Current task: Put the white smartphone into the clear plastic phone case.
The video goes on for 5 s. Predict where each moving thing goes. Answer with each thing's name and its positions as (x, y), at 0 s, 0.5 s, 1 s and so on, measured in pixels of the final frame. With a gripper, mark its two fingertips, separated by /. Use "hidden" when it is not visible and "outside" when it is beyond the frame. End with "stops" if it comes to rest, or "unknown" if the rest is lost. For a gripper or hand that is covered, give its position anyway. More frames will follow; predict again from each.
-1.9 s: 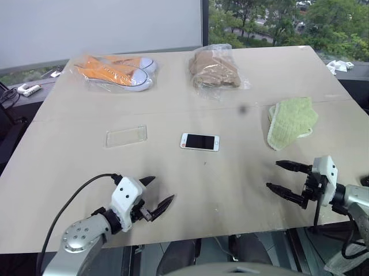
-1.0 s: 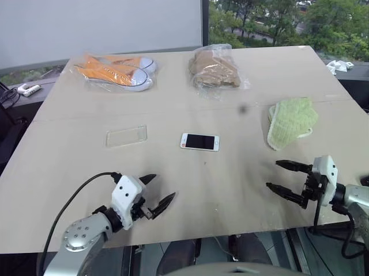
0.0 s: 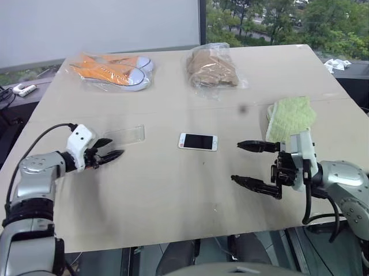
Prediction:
clear plastic phone case: (124, 136) (124, 138) (124, 139) (124, 139) (124, 138) (125, 137) (157, 143) (206, 168) (214, 176) (213, 178) (211, 178)
left gripper: (113, 140)/(125, 151) (128, 143)/(136, 151) (143, 147)/(147, 152) (147, 145)/(149, 148) (137, 144)/(139, 147) (127, 144)/(129, 145) (158, 151)/(160, 153) (206, 177)/(207, 180) (209, 174)/(213, 197) (175, 159)/(186, 183) (136, 155)/(154, 175)
right gripper: (237, 145)/(231, 177) (243, 142)/(235, 173) (248, 140)/(239, 169) (252, 140)/(241, 167) (253, 140)/(242, 167) (254, 140)/(243, 167) (258, 146)/(250, 173) (271, 159)/(263, 186) (272, 157)/(263, 184) (236, 139)/(229, 164) (212, 131)/(206, 153)

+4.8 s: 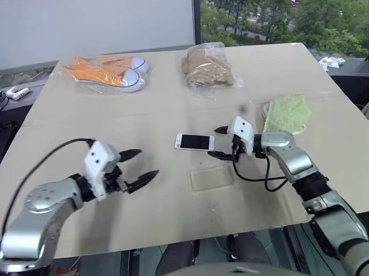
white smartphone: (195, 142) (193, 142) (190, 142) (201, 153) (213, 164) (217, 171) (219, 175) stops
left gripper: (142, 151)/(159, 170) (127, 161)/(145, 181) (116, 170)/(135, 190) (132, 169)/(148, 191) (148, 168)/(161, 192) (180, 164)/(185, 178) (196, 170)/(197, 173) (199, 176)/(200, 178) (204, 179)/(205, 182) stops
right gripper: (214, 131)/(208, 152) (209, 132)/(204, 153) (204, 133)/(200, 151) (216, 143)/(214, 162) (229, 153)/(229, 174) (232, 159)/(233, 181) (234, 162)/(236, 184) stops

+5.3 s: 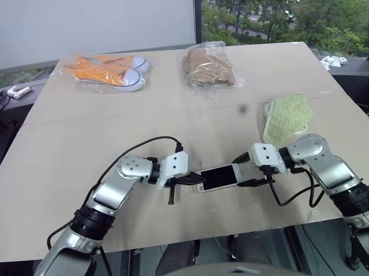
clear plastic phone case: (213, 180) (214, 180) (215, 180) (216, 180) (214, 180) (216, 180) (217, 179) (220, 179) (228, 177) stops
white smartphone: (218, 178) (219, 178) (220, 178) (221, 178) (219, 178) (221, 178) (222, 178) (223, 178) (228, 176) stops
left gripper: (205, 179)/(206, 181) (203, 172)/(204, 175) (204, 173)/(205, 175) (205, 173)/(206, 175) (185, 164)/(186, 166) (185, 176)/(186, 178) (190, 181)/(191, 183) (195, 179)/(195, 182) (204, 177)/(205, 179) stops
right gripper: (232, 163)/(237, 185) (232, 163)/(237, 185) (234, 163)/(239, 186) (236, 162)/(241, 188) (244, 166)/(246, 177) (245, 168)/(246, 171) (247, 171)/(247, 174) (243, 173)/(244, 175) (236, 175)/(237, 178) (250, 168)/(251, 171) (247, 171)/(248, 173)

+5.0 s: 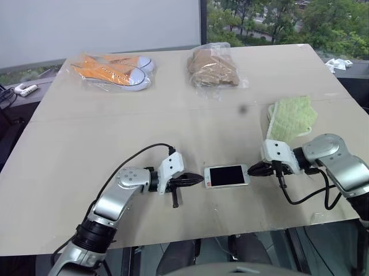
left gripper: (204, 178)/(204, 179) (202, 177)/(202, 179) (203, 177)/(203, 178) (207, 176)/(207, 177) (210, 175)/(210, 177) (210, 175)/(210, 177) (210, 175)/(210, 177) (207, 178)/(208, 180) (206, 180)/(206, 183) (203, 175)/(205, 180) (183, 158)/(190, 172)
right gripper: (247, 171)/(248, 173) (245, 170)/(246, 173) (244, 171)/(244, 173) (242, 171)/(242, 174) (242, 173)/(242, 176) (242, 174)/(242, 177) (241, 175)/(241, 178) (237, 174)/(237, 176) (233, 170)/(233, 172) (236, 166)/(236, 170) (260, 157)/(256, 171)

